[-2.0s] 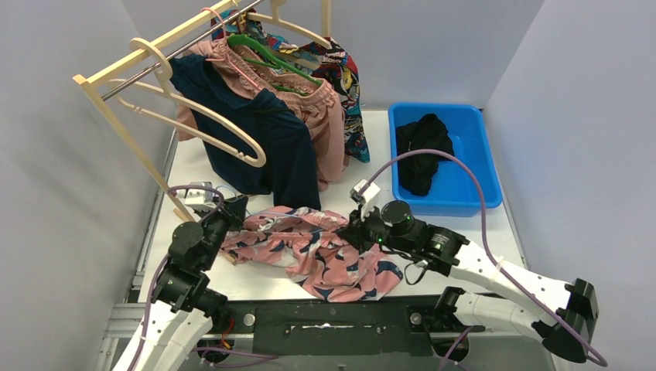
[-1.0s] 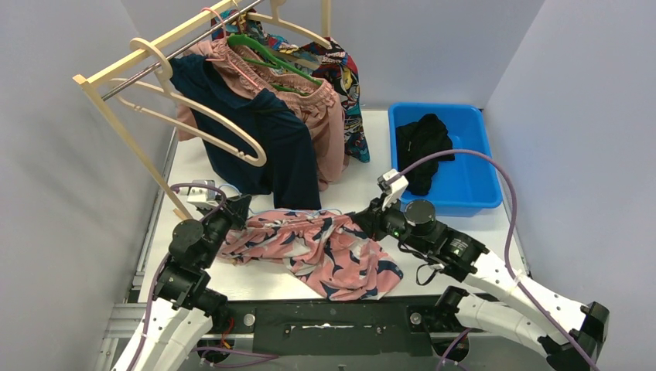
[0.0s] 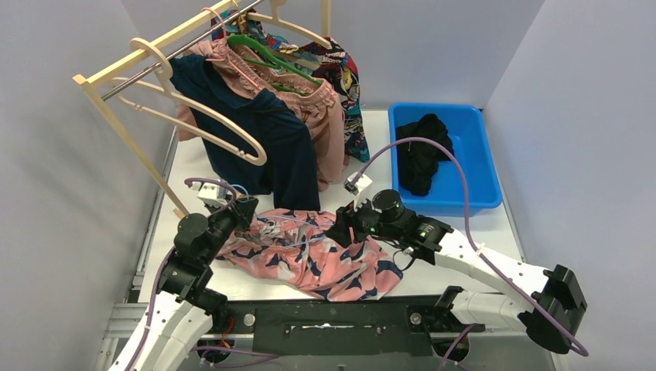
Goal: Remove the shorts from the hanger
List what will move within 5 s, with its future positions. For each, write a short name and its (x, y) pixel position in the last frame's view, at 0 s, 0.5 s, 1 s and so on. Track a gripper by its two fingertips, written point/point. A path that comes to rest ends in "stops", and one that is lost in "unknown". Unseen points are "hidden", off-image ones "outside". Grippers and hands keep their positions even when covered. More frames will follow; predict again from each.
light blue wire hanger: (275, 228) (280, 226) (292, 216) (306, 202) (309, 199) (299, 212) (298, 212) (297, 214) (301, 209) (305, 204) (299, 194)
robot's left gripper: (255, 197)/(255, 197) (254, 196)/(255, 196) (247, 195)/(264, 199) (224, 192)/(244, 192) (224, 193)/(244, 193) (264, 191)/(280, 195) (280, 184)/(287, 185) (290, 180)/(290, 180) (294, 181)/(294, 181) (282, 182)/(301, 188) (279, 202)/(297, 213)
robot's right gripper: (328, 231)/(339, 222) (331, 232)/(331, 232) (346, 222)/(346, 222) (366, 215)/(367, 215) (366, 203)/(366, 202) (348, 224)/(348, 224) (348, 227)/(349, 227) (346, 234)/(350, 229) (340, 227)/(343, 223) (341, 211)/(341, 211) (335, 198)/(335, 198)

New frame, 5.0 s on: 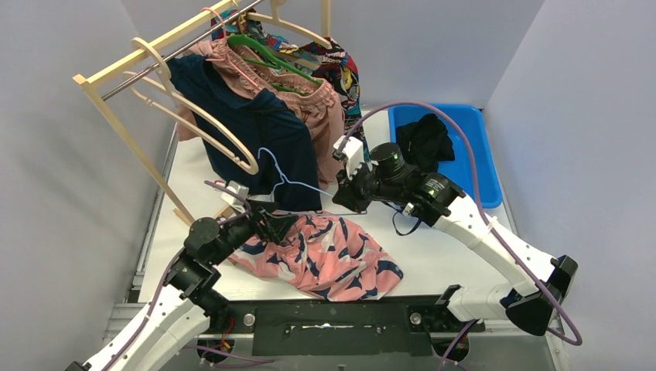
pink patterned shorts: (314, 253) (314, 253) (314, 253) (314, 253) (314, 253) (314, 253) (314, 253) (314, 256) (314, 258) (319, 272) (324, 268)
light blue wire hanger: (298, 194) (284, 161) (262, 114) (240, 100) (219, 90) (203, 102) stops
robot's left gripper: (279, 203)/(296, 213) (271, 218)/(287, 223) (257, 217)/(274, 214) (252, 218)/(273, 215) (248, 215)/(270, 214) (241, 209)/(266, 211) (235, 205)/(260, 207) (227, 204)/(253, 204) (220, 203)/(246, 201) stops
robot's right gripper: (335, 198)/(335, 198) (334, 175)/(334, 175) (313, 138)/(313, 138) (279, 108)/(279, 108) (267, 113)/(267, 113) (269, 162)/(284, 142) (302, 226)/(318, 200) (287, 255)/(293, 224) (285, 245)/(290, 219) (291, 253)/(291, 253) (318, 223)/(318, 222)

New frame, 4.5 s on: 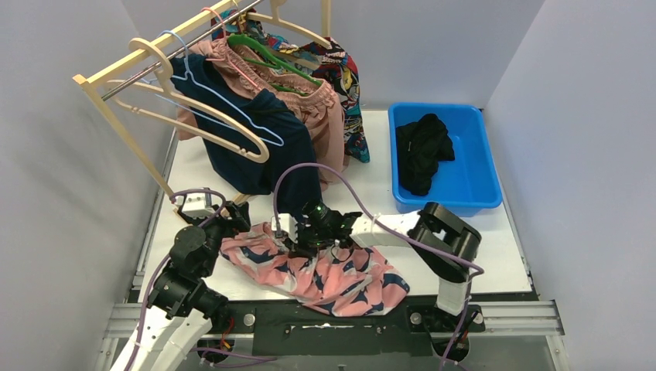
pink patterned shorts: (320, 272) (324, 268) (329, 264) (328, 265) (324, 270) (345, 239) (397, 185) (444, 129) (453, 122) (439, 149) (442, 150)
robot's right gripper: (291, 253)/(291, 253) (320, 222)/(320, 221) (322, 277)/(336, 251) (319, 283)/(335, 258) (322, 277)/(324, 274) (342, 235)/(343, 235) (400, 184)/(402, 184) (452, 118)/(454, 118) (471, 98)/(472, 98) (428, 157)/(436, 158) (441, 139)/(462, 143)

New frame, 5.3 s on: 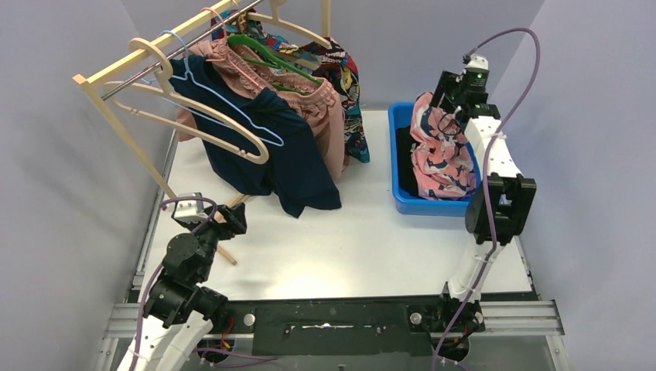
pink patterned shorts: (442, 150) (442, 164) stops
robot's right gripper: (435, 99)/(452, 104) (422, 140)/(435, 143) (413, 108)/(436, 110) (394, 139)/(412, 145) (354, 175)/(353, 167) (319, 176)/(338, 164) (322, 176)/(349, 167) (301, 143)/(322, 134) (280, 119)/(291, 112) (277, 119)/(285, 112) (278, 111)/(279, 111)

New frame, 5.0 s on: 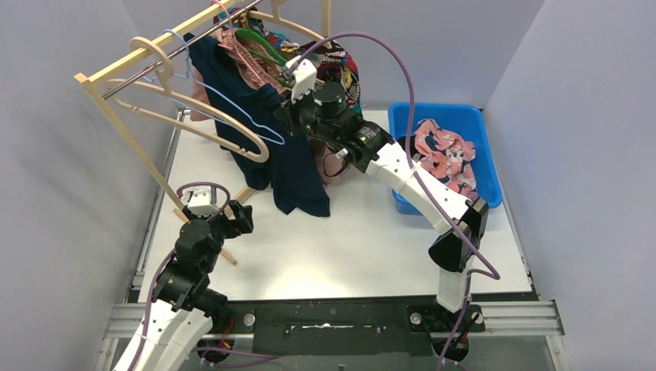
navy shorts: (260, 130) (260, 127) (260, 127) (269, 145) (278, 162) (291, 191) (303, 211) (305, 216) (302, 218) stops
pink wire hanger: (239, 58) (241, 54) (241, 53) (253, 82) (265, 111) (279, 154) (290, 189) (288, 204) (281, 211) (275, 215) (271, 216)
robot's left gripper: (222, 207)/(249, 205) (221, 207)/(248, 205) (221, 207)/(248, 205) (221, 207)/(248, 205) (220, 207)/(247, 204) (224, 207)/(253, 205) (225, 203)/(254, 204) (247, 203)/(273, 210) (246, 202)/(271, 210) (241, 201)/(266, 207) (249, 197)/(271, 201)
robot's right gripper: (277, 111)/(278, 111) (276, 105)/(277, 104) (276, 101)/(277, 101) (274, 97)/(275, 97) (289, 122)/(290, 122) (322, 196)/(323, 195) (338, 214)/(339, 213) (335, 227)/(336, 226) (324, 235)/(324, 234) (320, 236)/(320, 235) (313, 235)/(314, 235)

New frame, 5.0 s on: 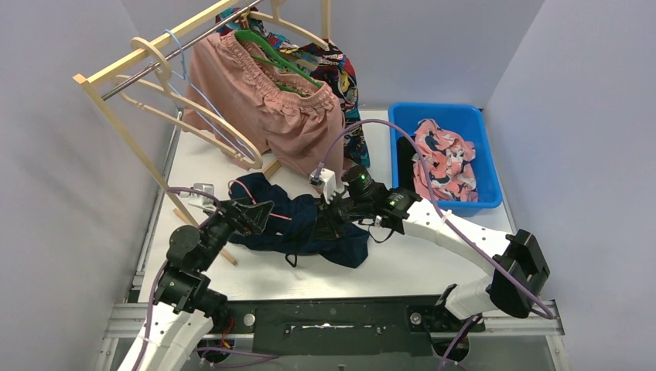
navy shorts: (298, 221) (298, 221) (297, 221) (297, 225) (296, 229) (294, 230) stops
robot's left gripper: (250, 196)/(271, 200) (251, 196)/(266, 195) (258, 195)/(260, 195) (261, 199)/(263, 199) (251, 202)/(253, 202) stops
robot's right gripper: (313, 235)/(313, 235) (311, 234)/(312, 233) (311, 232)/(312, 231) (307, 233)/(316, 221) (292, 224)/(295, 220) (288, 230)/(291, 226) (298, 226)/(299, 224) (326, 216)/(328, 215) (338, 242)/(339, 240) (339, 233)/(343, 229) (335, 226)/(350, 209)

